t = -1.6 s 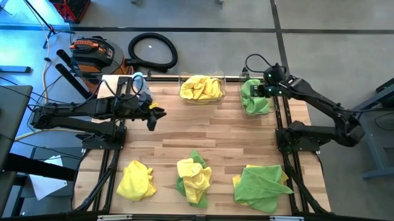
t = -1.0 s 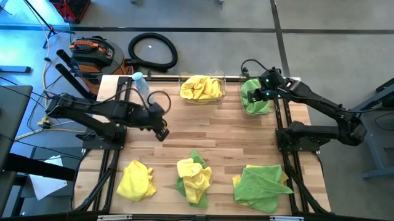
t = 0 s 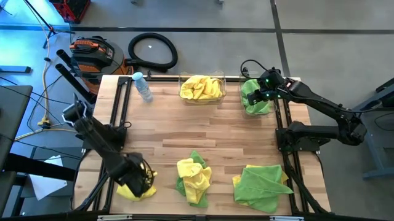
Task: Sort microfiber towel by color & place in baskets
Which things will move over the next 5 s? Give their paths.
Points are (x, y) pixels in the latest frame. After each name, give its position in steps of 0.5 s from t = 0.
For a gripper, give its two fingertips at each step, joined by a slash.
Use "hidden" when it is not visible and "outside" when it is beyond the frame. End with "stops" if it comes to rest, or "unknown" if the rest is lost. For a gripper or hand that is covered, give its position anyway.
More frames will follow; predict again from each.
yellow microfiber towel: (136, 182) (136, 183) (145, 163) (166, 113) (179, 99) (190, 93) (202, 87) stops
robot's left gripper: (136, 176)/(139, 176) (139, 183)/(145, 183) (146, 169)/(146, 169) (160, 120)/(160, 120) (188, 72)/(188, 72) (198, 81)/(198, 81) (198, 90)/(198, 90) (198, 83)/(199, 87) (199, 83)/(200, 87) (199, 88)/(200, 91) (197, 75)/(199, 79)

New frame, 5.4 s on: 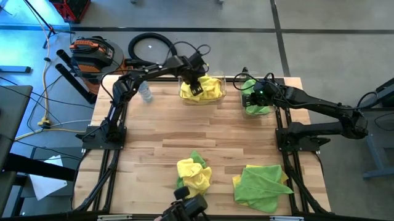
robot's left gripper: (196, 84)/(198, 87) (195, 86)/(197, 89) (191, 78)/(194, 81) (189, 105)/(191, 108) (174, 120)/(176, 124) (160, 120)/(161, 125) (155, 122)/(156, 126) stops
robot's right gripper: (248, 98)/(248, 98) (248, 98)/(248, 98) (248, 98)/(248, 98) (247, 98)/(247, 98) (242, 105)/(242, 105) (229, 119)/(229, 119) (230, 150)/(230, 150) (249, 178)/(250, 178) (250, 180)/(257, 180) (249, 182)/(253, 181) (253, 178)/(253, 178)

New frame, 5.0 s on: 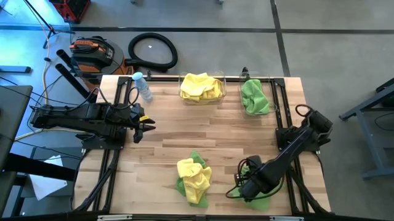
green microfiber towel: (255, 186) (244, 171) (244, 176) (248, 186) stops
yellow microfiber towel: hidden (246, 164) (243, 168) hidden hidden hidden hidden (247, 179) stops
robot's right gripper: (253, 178)/(253, 178) (250, 164)/(250, 164) (252, 168)/(252, 168) (244, 181)/(244, 181) (241, 178)/(241, 178) (243, 176)/(244, 176) (243, 176)/(245, 175) (243, 176)/(246, 175) (242, 177)/(246, 176) (243, 177)/(244, 177) (241, 174)/(241, 174)

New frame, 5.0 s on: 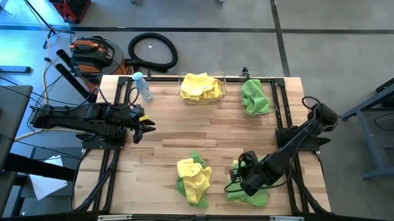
green microfiber towel: (249, 184) (249, 184) (249, 184) (249, 184) (244, 171) (235, 151) (243, 110) (256, 94) (256, 94) (256, 97) (257, 100)
robot's left gripper: (155, 125)/(156, 129) (155, 125)/(156, 129) (155, 125)/(156, 129) (155, 125)/(156, 129) (155, 126)/(155, 130) (155, 126)/(155, 130) (155, 120)/(156, 124) (155, 111)/(156, 115) (155, 105)/(157, 109) stops
robot's right gripper: (241, 174)/(241, 174) (242, 176)/(245, 175) (241, 179)/(246, 178) (243, 178)/(244, 178) (244, 174)/(244, 174) (242, 145)/(242, 145) (251, 103)/(251, 103) (267, 83)/(267, 83) (264, 77)/(264, 77) (261, 90)/(261, 90) (256, 92)/(256, 92)

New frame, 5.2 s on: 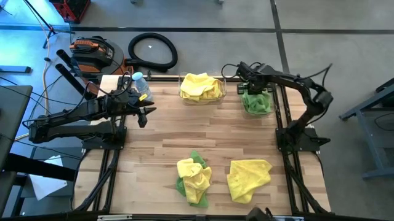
robot's left gripper: (154, 104)/(156, 108) (154, 103)/(156, 107) (153, 103)/(155, 107) (153, 103)/(155, 107) (153, 103)/(155, 107) (154, 104)/(156, 108) (156, 110)/(157, 114) (155, 115)/(156, 118) stops
robot's right gripper: (253, 93)/(253, 93) (248, 96)/(248, 96) (245, 95)/(250, 96) (250, 86)/(255, 87) (240, 88)/(241, 89) (232, 92)/(232, 92) (219, 114)/(219, 114) (211, 153)/(211, 153) (206, 170)/(207, 166) (198, 174)/(199, 164) (197, 174)/(197, 171)

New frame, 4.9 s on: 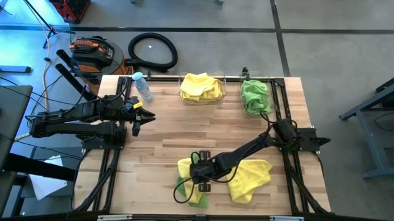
yellow microfiber towel: (194, 178) (196, 163) (199, 130) (198, 97) (197, 76) (198, 76) (199, 81) (200, 87) stops
robot's left gripper: (155, 116)/(155, 118) (155, 116)/(155, 118) (155, 116)/(155, 118) (155, 114)/(156, 117) (153, 107)/(154, 110) (153, 103)/(154, 106) (152, 99)/(153, 102) (148, 95)/(149, 98) (148, 96)/(150, 99) (149, 97)/(150, 100) (152, 105)/(153, 108)
robot's right gripper: (196, 175)/(197, 169) (203, 165)/(203, 165) (208, 130)/(208, 130) (202, 92)/(202, 92) (206, 71)/(206, 71) (201, 75)/(201, 75) (193, 84)/(193, 84) (194, 93)/(195, 93) (191, 90)/(195, 88) (196, 79)/(200, 76) (206, 104)/(210, 101)

